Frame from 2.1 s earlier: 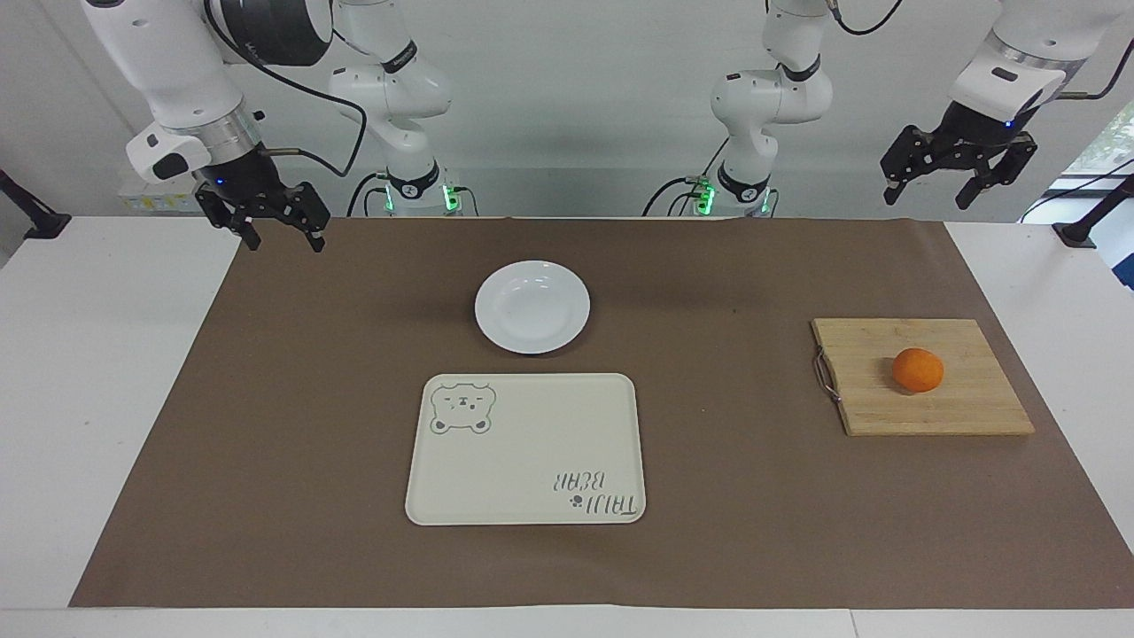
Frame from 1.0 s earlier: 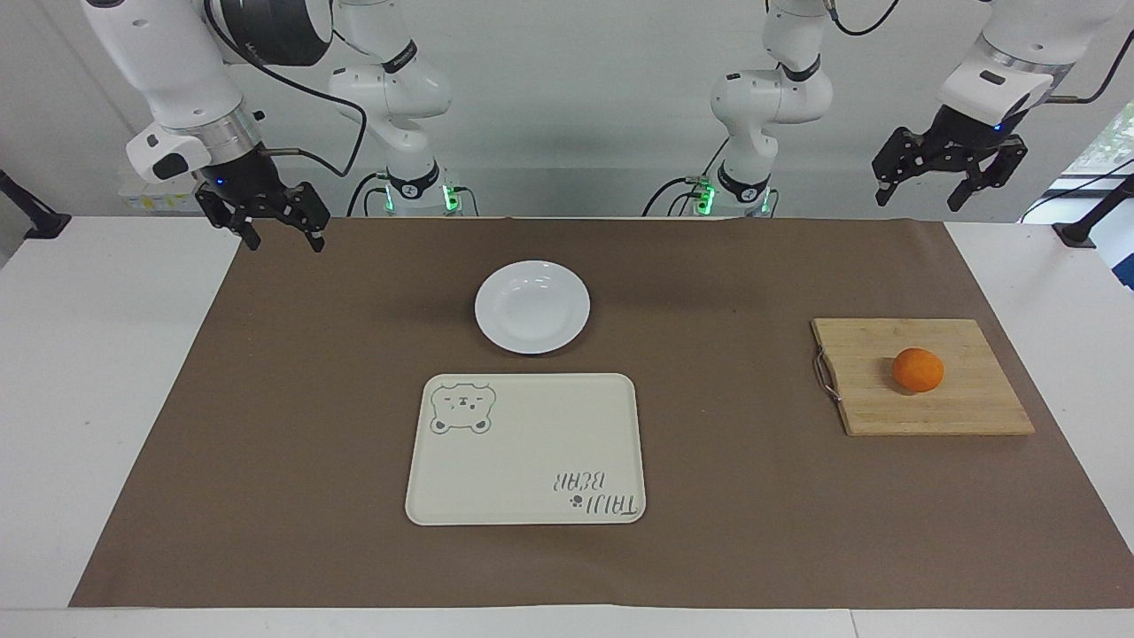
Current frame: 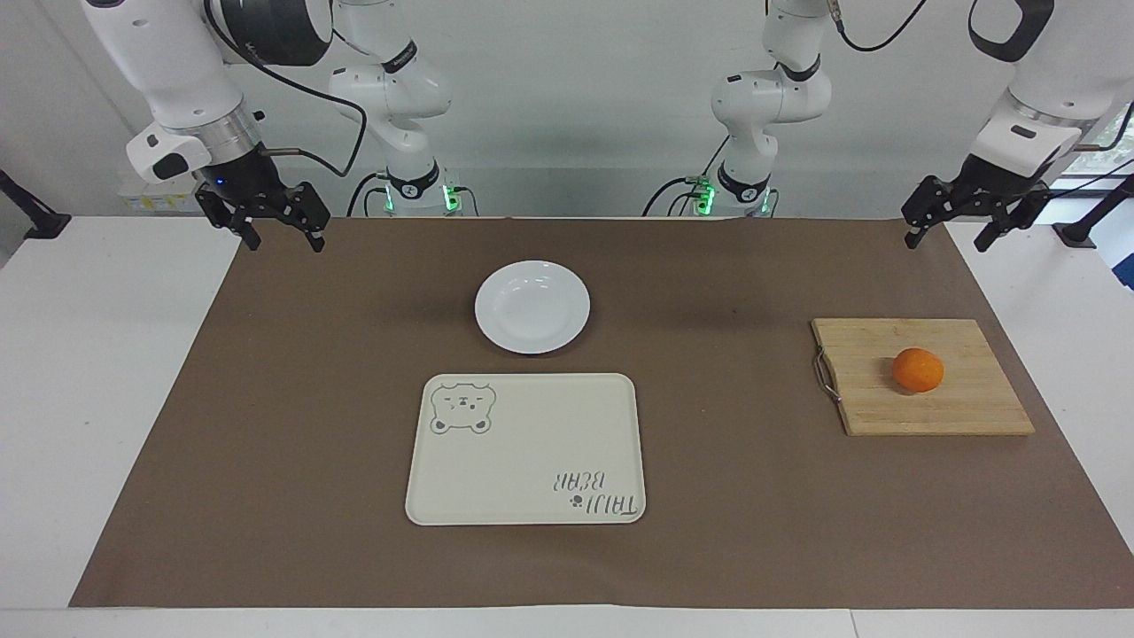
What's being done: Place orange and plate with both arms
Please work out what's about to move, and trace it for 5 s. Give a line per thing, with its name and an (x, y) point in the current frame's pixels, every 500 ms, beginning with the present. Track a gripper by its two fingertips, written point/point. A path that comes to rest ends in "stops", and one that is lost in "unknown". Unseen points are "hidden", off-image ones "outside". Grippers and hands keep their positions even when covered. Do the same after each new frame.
orange: (918, 370) (918, 370) (918, 370) (918, 370) (920, 370) (911, 364) (858, 337) (742, 312) (642, 285) (559, 281) (541, 291)
robot's left gripper: (915, 245)/(980, 248) (922, 322)/(981, 325) (903, 370)/(956, 374) (895, 374)/(946, 378) (902, 376)/(943, 380) (895, 370)/(941, 376) (839, 337)/(887, 347) (720, 313)/(763, 324) (623, 279)/(664, 290) (531, 282)/(567, 295) (515, 290)/(549, 304)

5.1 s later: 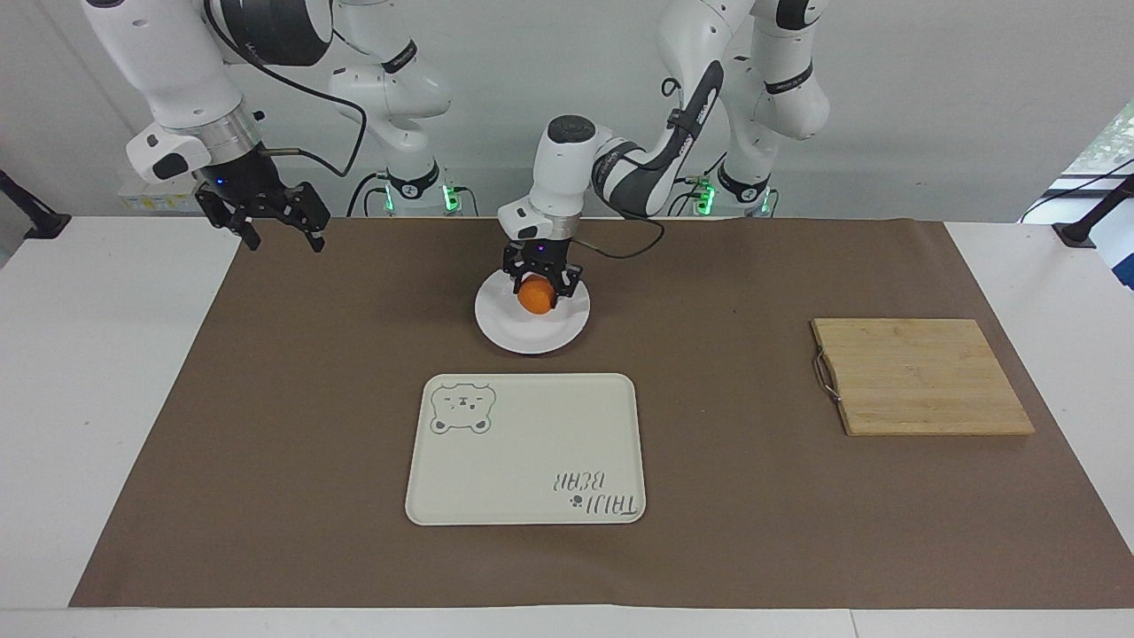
robot's left gripper: (516, 293)/(550, 307) (510, 292)/(553, 309) (561, 301)/(610, 314) (674, 303)/(729, 315) (789, 287)/(851, 299) (867, 225)/(936, 234) stops
robot's right gripper: (257, 245)/(317, 247) (257, 245)/(317, 247) (257, 245)/(317, 247) (257, 245)/(317, 247) (257, 245)/(317, 247) (265, 246)/(325, 247) (363, 291)/(413, 283) (431, 305)/(471, 292) (457, 313)/(490, 297) (469, 315)/(499, 300) (481, 312)/(510, 299)

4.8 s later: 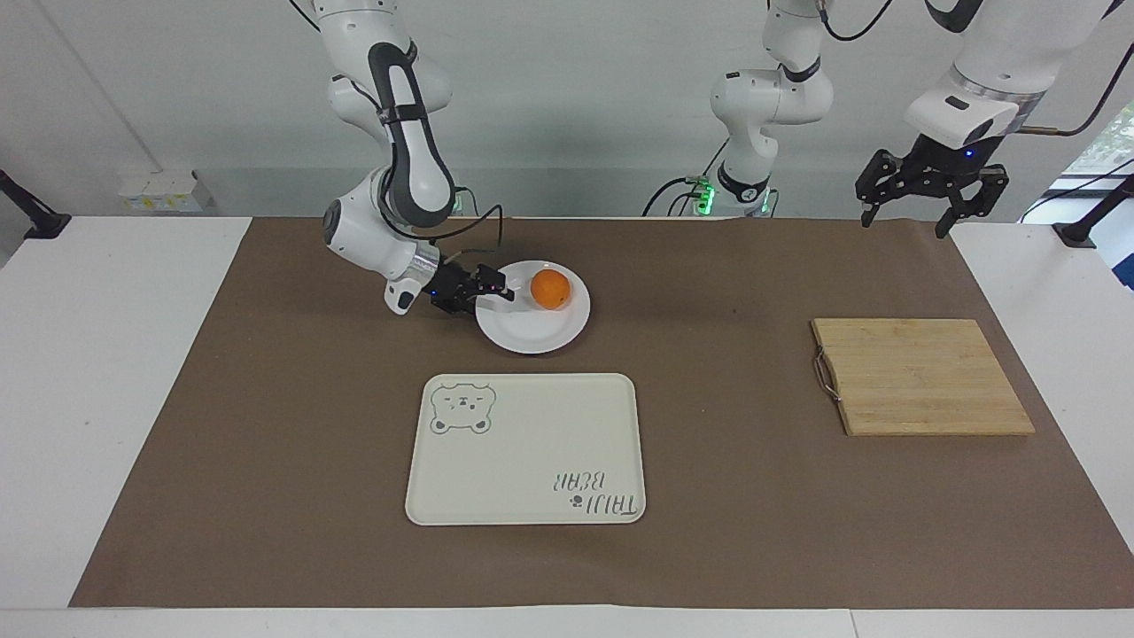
orange: (551, 289) (554, 289) (560, 289) (565, 301) (565, 320) (552, 331) (549, 405) (585, 450) (589, 439) (570, 433) (564, 436)
white plate: (532, 307) (536, 307) (539, 307) (543, 310) (536, 320) (518, 334) (512, 405) (551, 450) (554, 438) (538, 436) (537, 438)
robot's right gripper: (481, 313)/(511, 298) (489, 312)/(506, 304) (495, 311)/(497, 309) (498, 315)/(501, 313) (492, 314)/(495, 312) (465, 336)/(468, 334) (457, 402)/(460, 401) (495, 443)/(498, 442) (505, 434)/(508, 433) (485, 438)/(488, 437) (455, 450)/(485, 439)

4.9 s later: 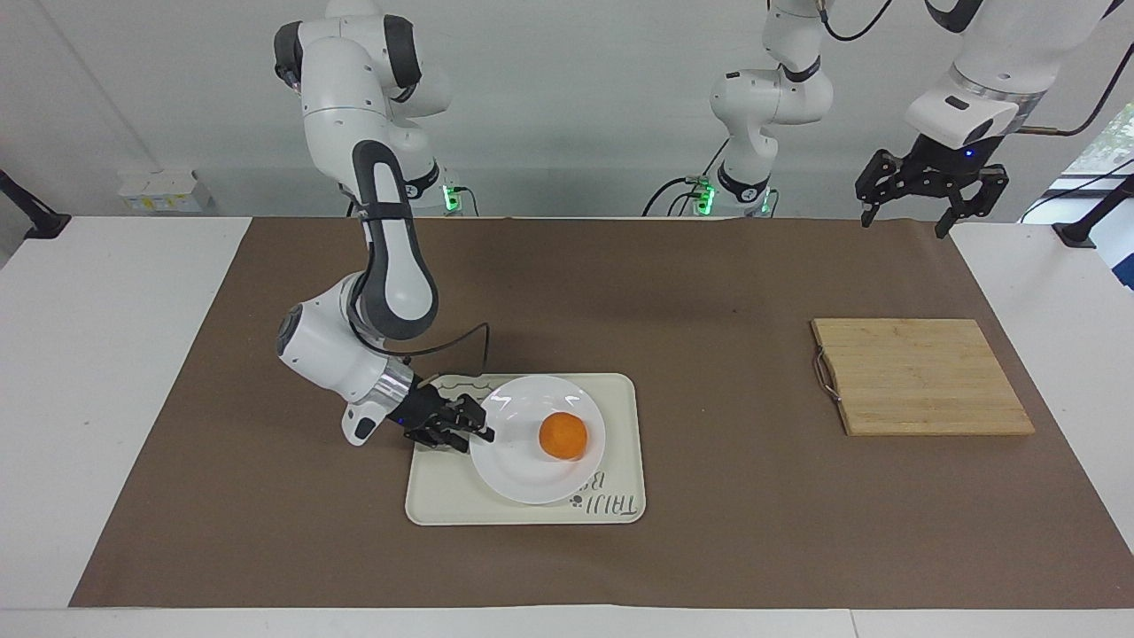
robot's right gripper: (464, 448)/(488, 438) (402, 454)/(449, 441) (320, 410)/(375, 397) (253, 347)/(313, 337) (239, 278)/(302, 283) (273, 240)/(334, 248) (267, 202)/(330, 206) (276, 209)/(338, 212) (272, 200)/(335, 203) stops

